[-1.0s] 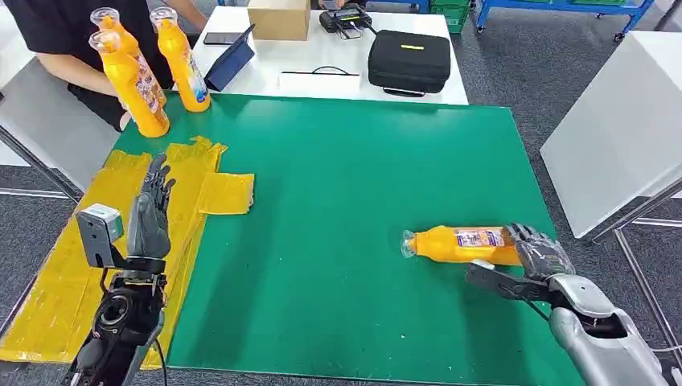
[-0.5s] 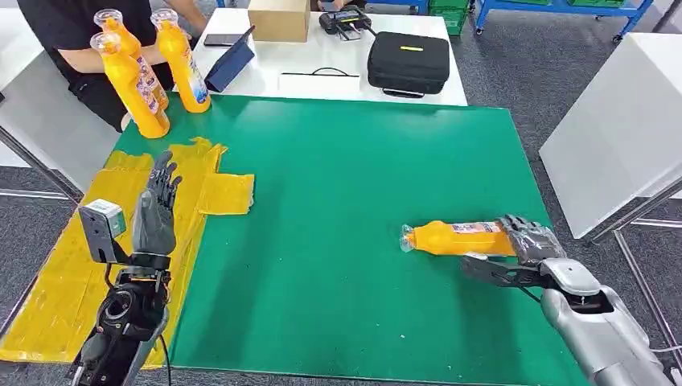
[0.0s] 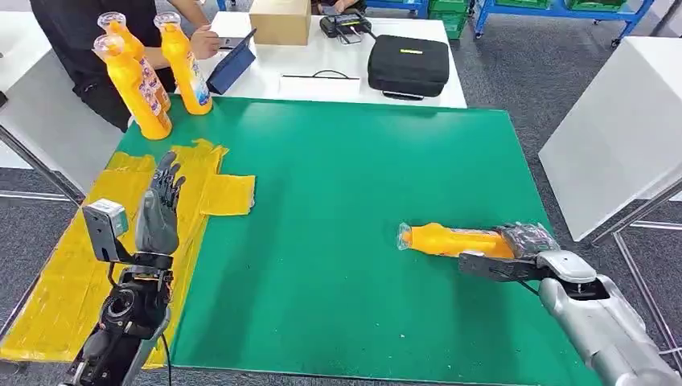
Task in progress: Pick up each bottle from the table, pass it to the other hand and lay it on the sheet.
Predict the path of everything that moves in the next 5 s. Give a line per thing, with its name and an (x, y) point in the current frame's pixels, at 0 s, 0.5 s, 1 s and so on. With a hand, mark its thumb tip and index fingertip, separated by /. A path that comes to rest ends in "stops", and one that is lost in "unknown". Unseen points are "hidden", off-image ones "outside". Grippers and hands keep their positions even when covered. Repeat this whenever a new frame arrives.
orange juice bottle: (467, 242) (461, 241) (403, 224) (336, 194) (302, 175) (278, 190) (260, 200) (254, 200) (249, 197) (237, 197) (202, 200)
left robot hand: (149, 192)/(172, 152) (151, 194)/(177, 159) (184, 230)/(210, 200) (287, 244)/(280, 187) (297, 225)/(269, 171) (287, 216)/(261, 163) (279, 210)/(255, 159) (275, 208)/(252, 159) (270, 206)/(248, 164) (261, 204)/(236, 168) (226, 212)/(199, 171)
right robot hand: (490, 258)/(498, 227) (486, 257)/(493, 229) (441, 248)/(432, 218) (361, 243)/(370, 196) (324, 227)/(337, 183) (306, 234)/(313, 188) (293, 239)/(297, 192) (288, 238)/(292, 193) (283, 237)/(288, 195) (284, 243)/(289, 197) (315, 248)/(323, 195)
human hand on the left: (216, 35)/(227, 43) (213, 34)/(220, 43) (207, 28)/(213, 38) (207, 23)/(214, 35) (207, 25)/(214, 35) (207, 25)/(214, 35) (208, 26)/(216, 35) (212, 28)/(223, 36) stops

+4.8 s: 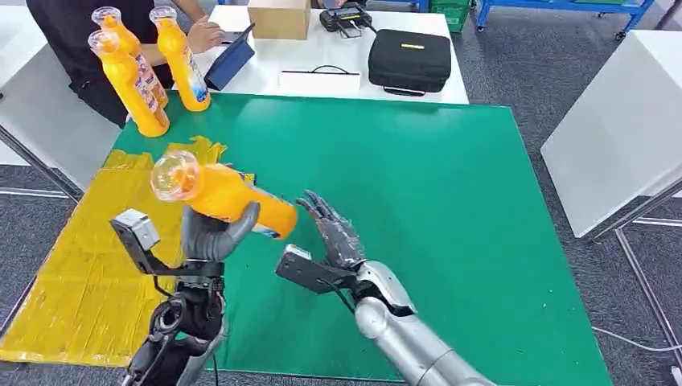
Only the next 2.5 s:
orange juice bottle: (228, 198) (163, 202) (169, 225) (174, 244) (174, 256) (173, 291)
left robot hand: (255, 205)/(226, 165) (183, 222)/(160, 179) (193, 234)/(182, 194) (199, 237)/(189, 197) (193, 211)/(155, 157) (183, 208)/(202, 144)
right robot hand: (292, 251)/(298, 199) (348, 244)/(360, 189) (361, 245)/(364, 189) (374, 246)/(370, 189) (396, 242)/(389, 185) (428, 237)/(428, 173)
human hand on the left: (215, 28)/(227, 36) (211, 26)/(221, 34) (207, 26)/(216, 35) (204, 27)/(213, 36) outside (80, 101)/(81, 113)

